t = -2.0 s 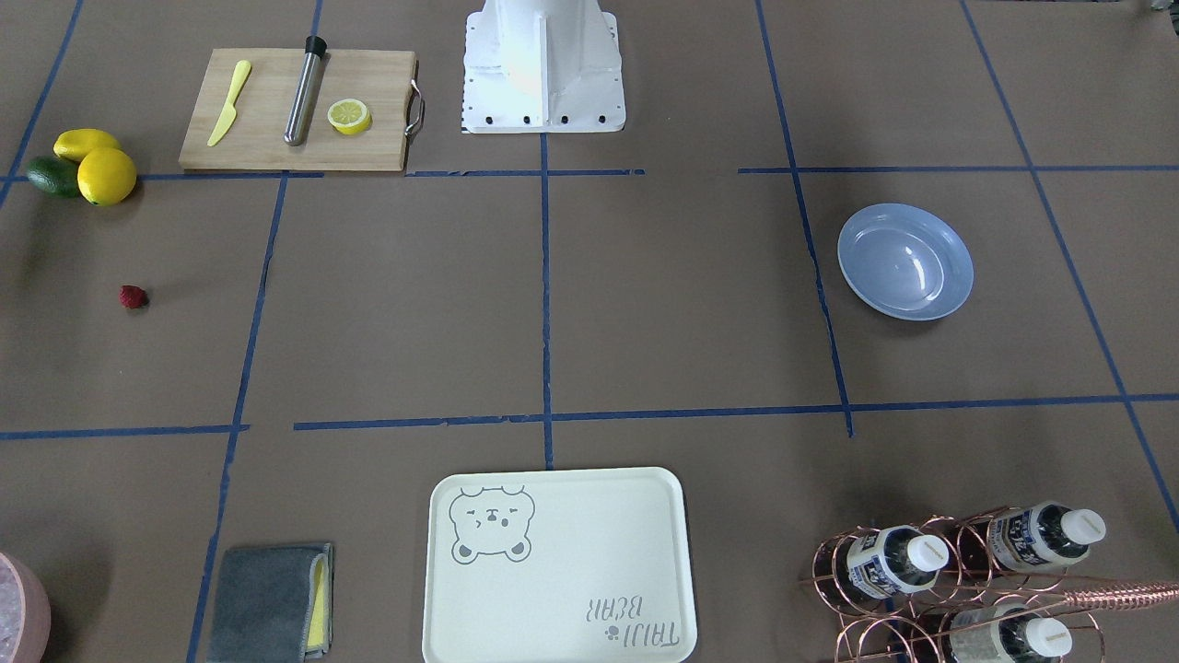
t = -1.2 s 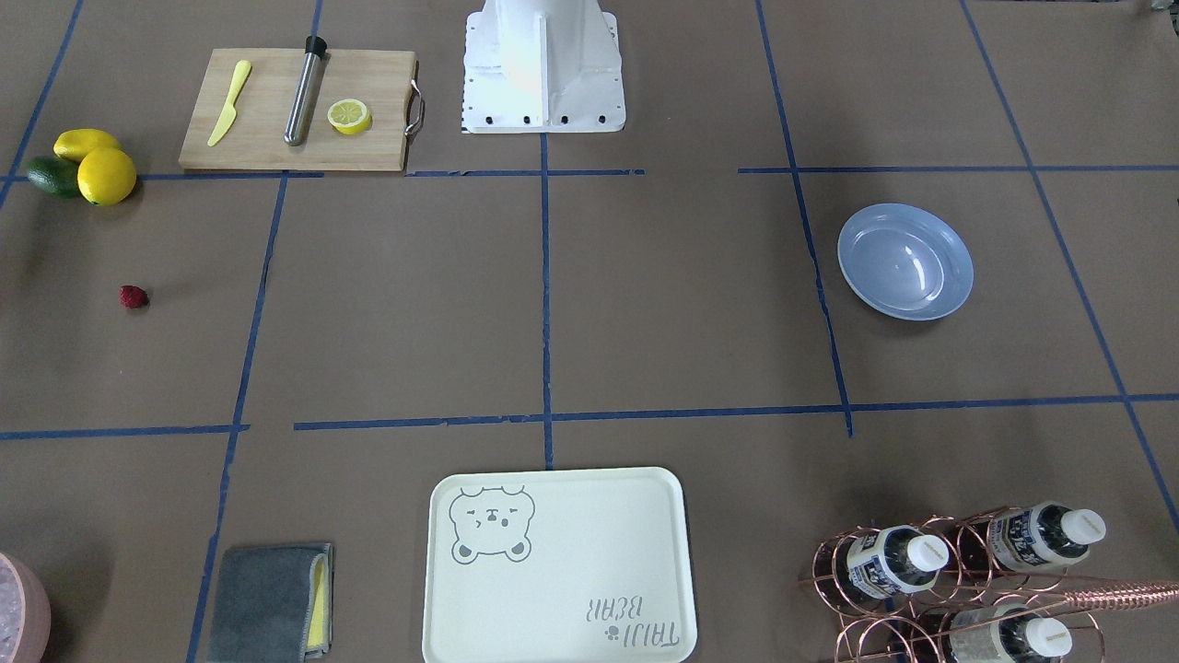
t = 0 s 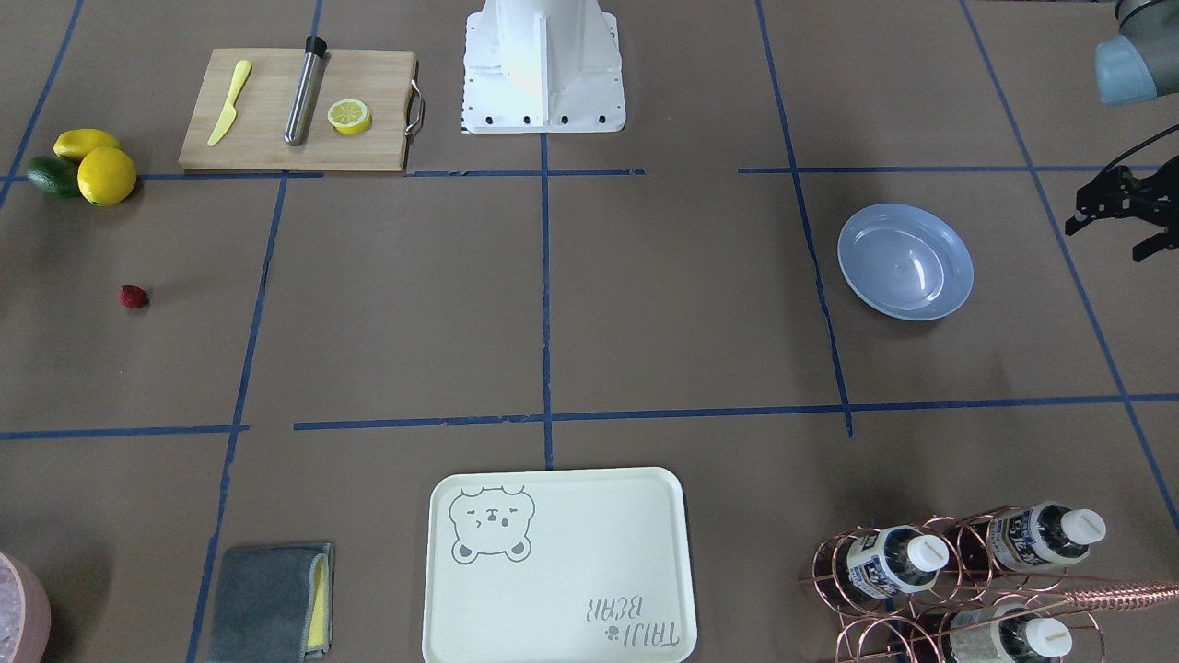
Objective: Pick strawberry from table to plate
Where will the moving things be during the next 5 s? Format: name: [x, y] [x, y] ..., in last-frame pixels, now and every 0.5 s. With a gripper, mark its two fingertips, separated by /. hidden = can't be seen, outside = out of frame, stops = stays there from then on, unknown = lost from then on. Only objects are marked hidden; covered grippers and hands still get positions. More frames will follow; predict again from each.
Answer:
light blue plate: [905, 261] [905, 262] [906, 262] [908, 263] [872, 269] [795, 274] [655, 273] [551, 273] [546, 277] stops
robot's left gripper: [1130, 253]/[1068, 229] [1043, 274]/[989, 253] [996, 284]/[947, 268] [971, 286]/[949, 279] [946, 279]/[942, 278] [855, 269]/[852, 269] [658, 264]/[656, 264] [604, 271]/[601, 271] [602, 274]/[599, 274] [613, 260]/[584, 256] [628, 252]/[577, 244]
robot's right gripper: outside outside outside outside outside outside outside outside outside outside [84, 263]/[13, 275]

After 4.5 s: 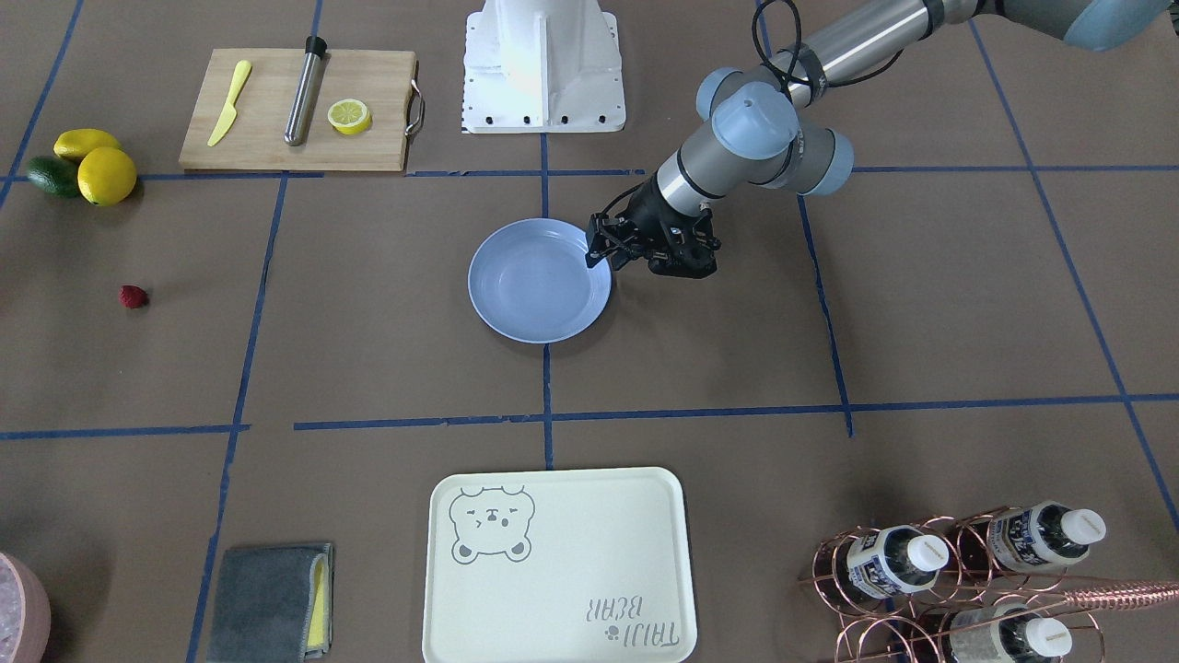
red strawberry: [133, 296] [133, 296] [133, 296] [133, 296] [140, 293] [212, 281] [413, 254] [496, 255] [536, 261] [540, 268] [541, 274]
robot's left gripper: [615, 259]/[582, 255] [628, 252]/[577, 244] [629, 253]/[578, 245] [630, 255]/[578, 247] [630, 255]/[579, 248] [630, 253]/[578, 244] [670, 252]/[619, 242] [702, 256]/[652, 245] stops
robot's right gripper: [3, 235]/outside [91, 265]/[20, 277] [152, 291]/[85, 297] [165, 298]/[101, 303] [150, 306]/[121, 308] [213, 289]/[191, 290] [429, 264]/[409, 264] [535, 267]/[514, 265] [549, 272]/[529, 270] [555, 279]/[535, 277] [552, 285]/[532, 282]

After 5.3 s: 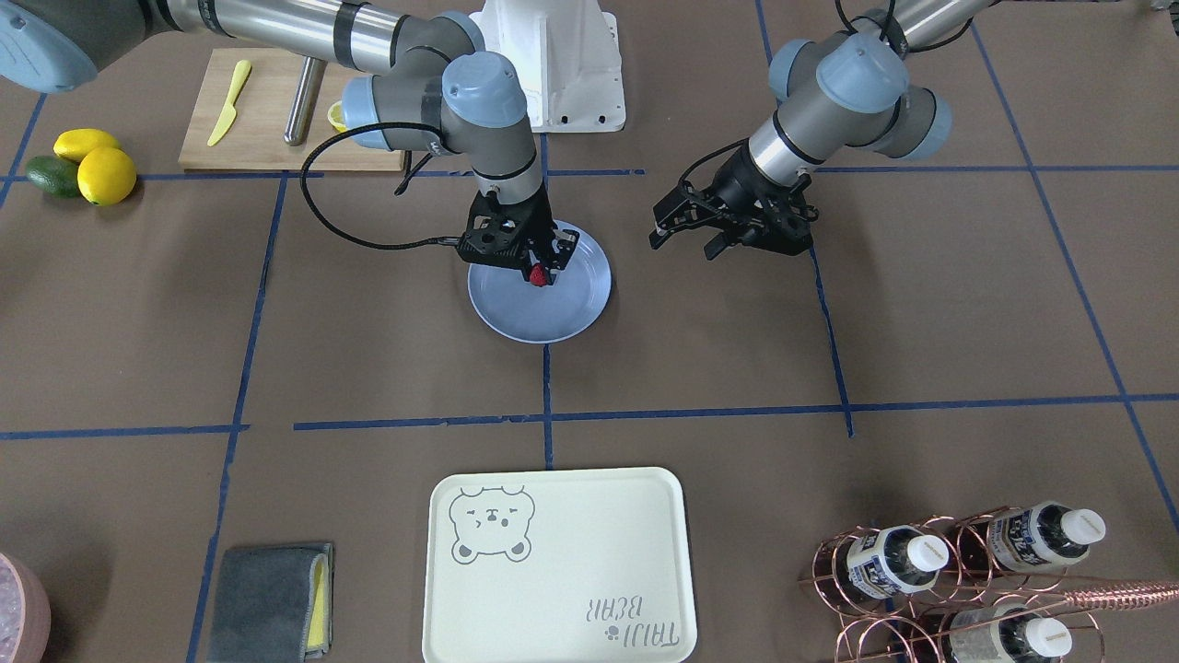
robot's left gripper: [703, 256]/[652, 246] [703, 256]/[653, 246] [723, 262]/[672, 250] [852, 274]/[797, 258] [1036, 260]/[972, 237] [1164, 230]/[1094, 209] outside outside stops
robot's right gripper: [551, 286]/[531, 283] [557, 288]/[521, 283] [511, 276]/[452, 268] [290, 268]/[228, 263] [15, 295]/outside outside outside outside stops

